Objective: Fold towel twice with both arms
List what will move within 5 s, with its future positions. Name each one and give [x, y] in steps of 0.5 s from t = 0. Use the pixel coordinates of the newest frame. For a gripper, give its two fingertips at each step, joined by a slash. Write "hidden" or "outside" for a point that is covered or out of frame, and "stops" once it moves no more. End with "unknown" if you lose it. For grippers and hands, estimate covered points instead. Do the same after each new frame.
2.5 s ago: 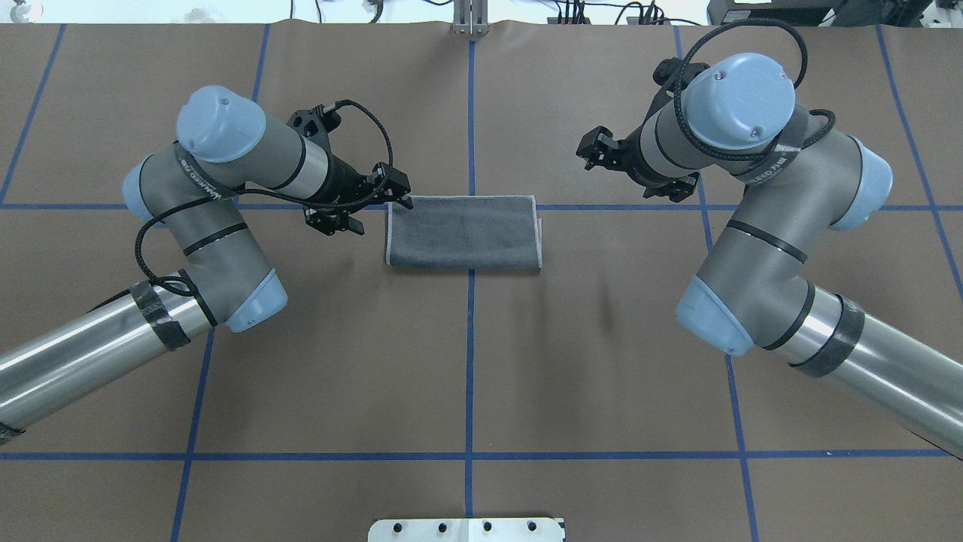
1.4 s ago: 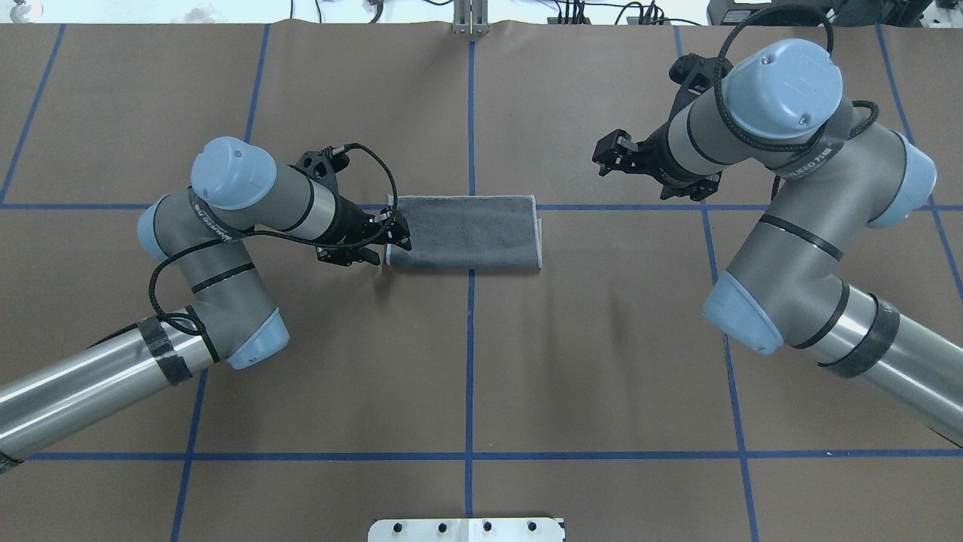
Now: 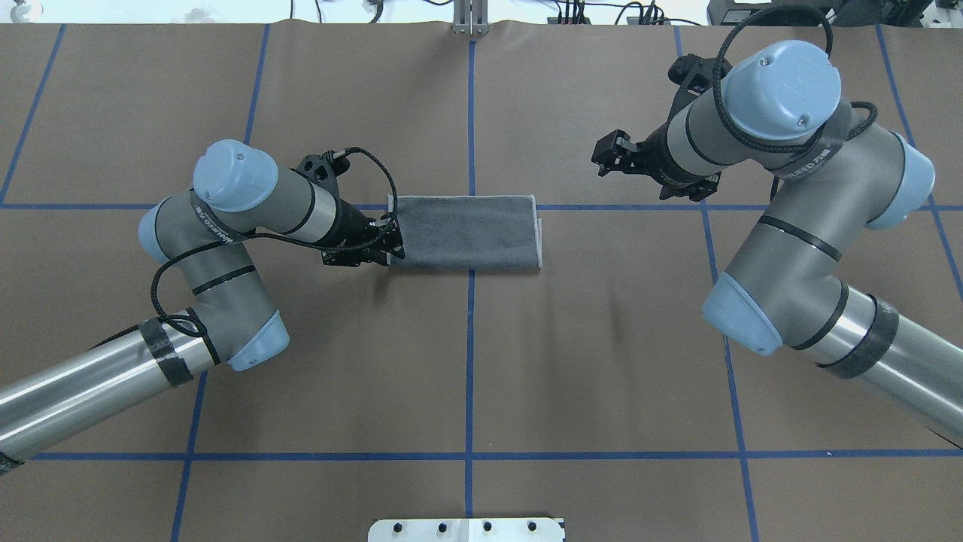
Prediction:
gray and pink towel: [463, 233] [466, 233] [472, 237] [480, 242] [489, 269] [498, 293] [505, 310] [511, 324] stops
robot's left gripper: [387, 262]/[404, 254] [395, 259]/[399, 257] [402, 256]/[403, 256] [426, 277]/[427, 276] [455, 321]/[456, 321] [481, 353]/[483, 353] [511, 376]/[512, 375] [532, 382]/[536, 381] [513, 382]/[560, 366] [502, 369]/[557, 349] [460, 335]/[512, 313]
robot's right gripper: [604, 171]/[660, 192] [605, 171]/[660, 192] [605, 171]/[661, 193] [606, 172]/[661, 193] [605, 172]/[661, 193] [605, 170]/[660, 192] [605, 170]/[661, 191] [605, 170]/[661, 192] [604, 171]/[660, 192] [605, 173]/[661, 196] [597, 217]/[650, 249]

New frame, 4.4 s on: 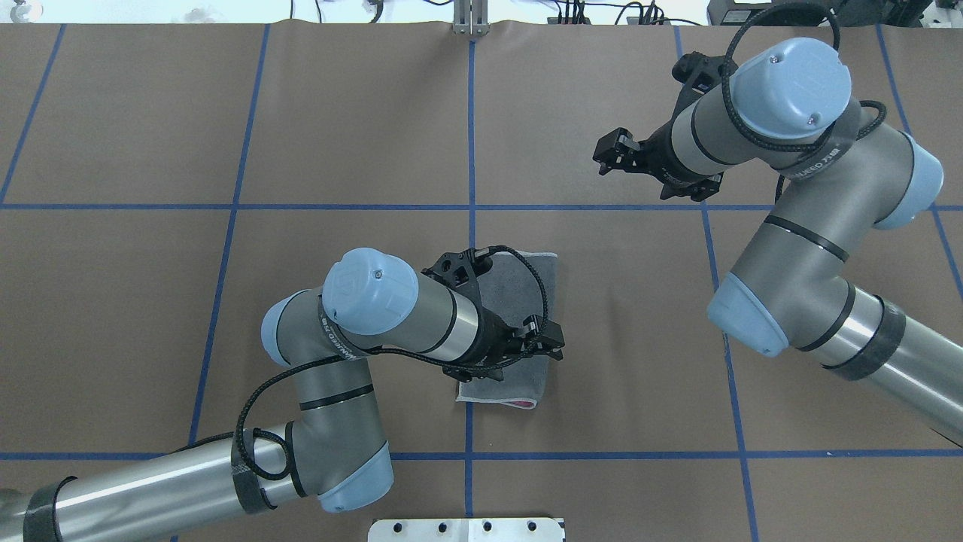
robot's left gripper: [505, 372]/[559, 353] [467, 340]/[520, 318] [429, 325]/[479, 301] [410, 327]/[459, 303] stops
robot's right gripper: [605, 171]/[661, 193] [600, 206]/[653, 236] [579, 269]/[630, 305] [554, 323]/[600, 363] [532, 365]/[576, 405] [524, 379]/[562, 412] [520, 384]/[555, 414] [520, 394]/[542, 415] [523, 398]/[542, 416] [531, 396]/[532, 396] [536, 367]/[537, 368]

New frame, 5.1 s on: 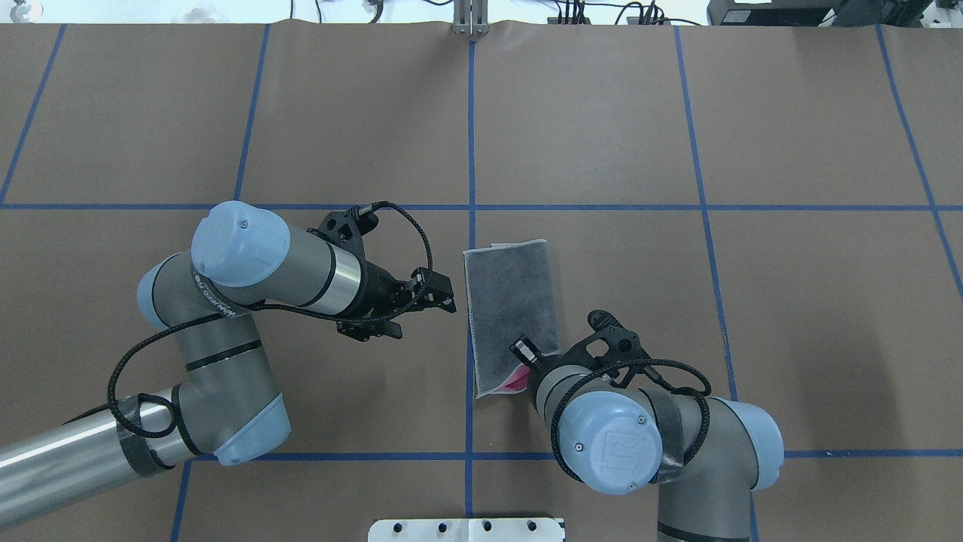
gray and pink towel: [512, 318] [514, 308] [514, 294] [512, 280] [512, 271] [511, 259] [510, 252] stops
robot's left gripper: [404, 331]/[453, 308] [405, 331]/[454, 307] [405, 331]/[455, 307] [405, 330]/[454, 307] [404, 331]/[454, 307] [405, 331]/[454, 307] [404, 331]/[453, 307] [403, 331]/[453, 307] [403, 329]/[452, 305] [377, 301]/[426, 276] [295, 248]/[349, 236]
robot's right gripper: [537, 361]/[538, 362] [538, 334]/[539, 334] [545, 305]/[545, 306] [541, 273]/[541, 273] [532, 244]/[532, 245] [520, 220]/[520, 221] [507, 210]/[508, 210] [501, 192]/[504, 195] [481, 151]/[511, 189] [506, 161]/[553, 195] [625, 168]/[684, 183]

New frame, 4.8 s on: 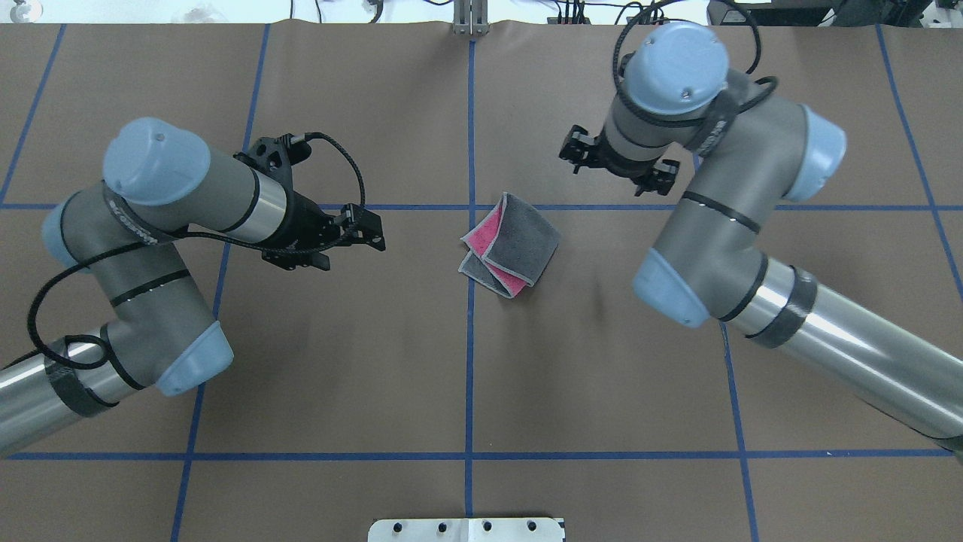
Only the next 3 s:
robot's left gripper: [333, 266]/[384, 247] [205, 220]/[264, 222] [32, 178]/[90, 200] outside outside outside outside
robot's right gripper: [578, 169]/[634, 190] [704, 168]/[767, 170] [878, 173]/[941, 160] outside outside stops

